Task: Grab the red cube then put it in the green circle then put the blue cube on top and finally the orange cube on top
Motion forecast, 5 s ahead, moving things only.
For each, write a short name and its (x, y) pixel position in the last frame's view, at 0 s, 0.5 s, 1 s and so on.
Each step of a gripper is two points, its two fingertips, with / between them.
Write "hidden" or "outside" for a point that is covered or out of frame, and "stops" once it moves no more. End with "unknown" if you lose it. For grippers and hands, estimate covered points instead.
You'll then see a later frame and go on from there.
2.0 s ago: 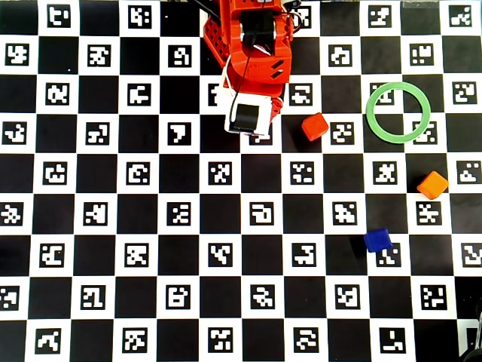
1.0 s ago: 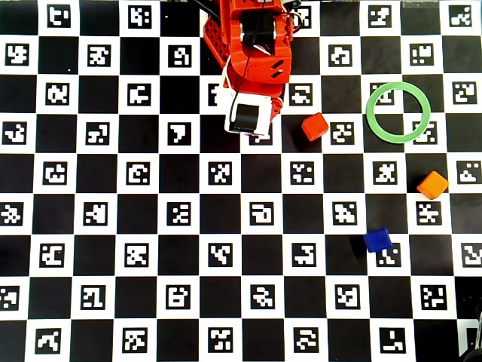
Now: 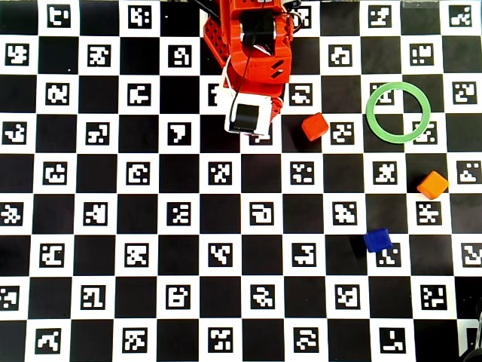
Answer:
red robot gripper: (255, 106)/(255, 110) (255, 106)/(255, 110) (255, 106)/(255, 110) (261, 113)/(262, 117) (270, 118)/(273, 123) (295, 118)/(299, 127) (325, 116)/(334, 141) (321, 117)/(334, 164) (325, 113)/(342, 163) (319, 112)/(338, 161) (314, 113)/(334, 164)

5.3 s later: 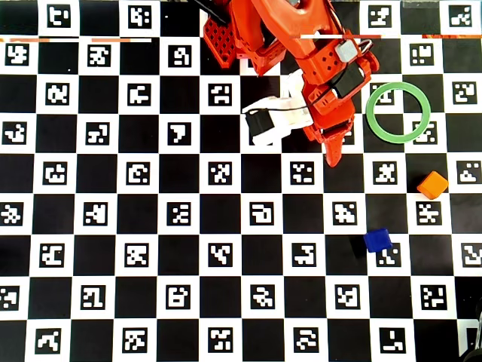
red cube: (315, 127) (315, 127) (315, 127) (317, 129) (319, 128) (335, 131) (353, 122) (378, 107) (403, 97) (409, 105) (405, 108)
red robot gripper: (312, 114)/(333, 167) (311, 116)/(332, 163) (311, 117)/(329, 156) (312, 118)/(321, 139) (315, 118)/(324, 139) (330, 121)/(339, 142) (349, 112)/(358, 133) (376, 96)/(383, 118) (403, 86)/(407, 108) (409, 95)/(411, 117) (405, 97)/(407, 120)

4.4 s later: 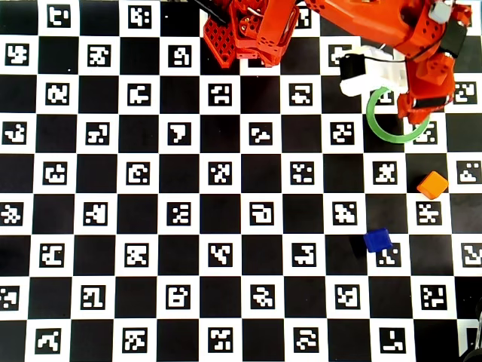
red cube: (410, 105) (406, 108) (402, 111) stops
red robot gripper: (410, 94)/(412, 116) (406, 97)/(408, 119) (402, 99)/(404, 122) (400, 101)/(401, 130) (399, 99)/(400, 145) (401, 98)/(400, 150) (409, 95)/(409, 148) (421, 93)/(425, 148) (432, 96)/(442, 152) (433, 118)/(446, 169) (431, 146)/(446, 191)

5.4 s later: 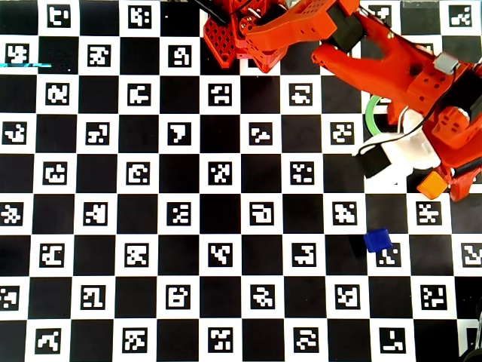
blue cube: (377, 240) (377, 240) (377, 240) (377, 240) (377, 240) (377, 240) (377, 240) (376, 234) (373, 222) (371, 209) (365, 194)
red robot gripper: (435, 158)/(456, 201) (413, 186)/(435, 232) (392, 214)/(413, 264) (380, 228)/(400, 276) (375, 230)/(398, 278) (373, 228)/(391, 271) (373, 228)/(386, 258) (372, 224)/(381, 245) (369, 211)/(379, 233) (366, 199)/(376, 221) (361, 183)/(371, 205)

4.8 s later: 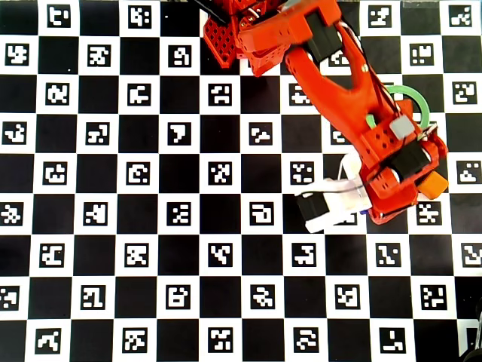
blue cube: (369, 202) (360, 181) (361, 145) (391, 106) (409, 94) (410, 102) (406, 106) (405, 106) (405, 104) stops
red robot gripper: (364, 192)/(374, 213) (356, 170)/(366, 192) (361, 134)/(364, 156) (392, 95)/(393, 118) (410, 82)/(411, 106) (410, 90)/(412, 114) (406, 95)/(408, 118) (405, 95)/(407, 118) (405, 93)/(407, 116) (404, 91)/(407, 122) (405, 88)/(406, 144)

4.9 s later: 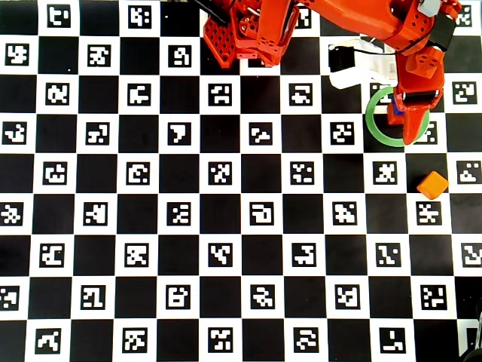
red robot gripper: (404, 89)/(407, 144) (405, 85)/(401, 143) (428, 90)/(426, 149) (450, 95)/(451, 155) (444, 135)/(437, 194) (445, 152)/(435, 209) (442, 164)/(426, 216) (438, 168)/(418, 218) (437, 170)/(419, 211) (436, 171)/(422, 203) (436, 172)/(424, 197)

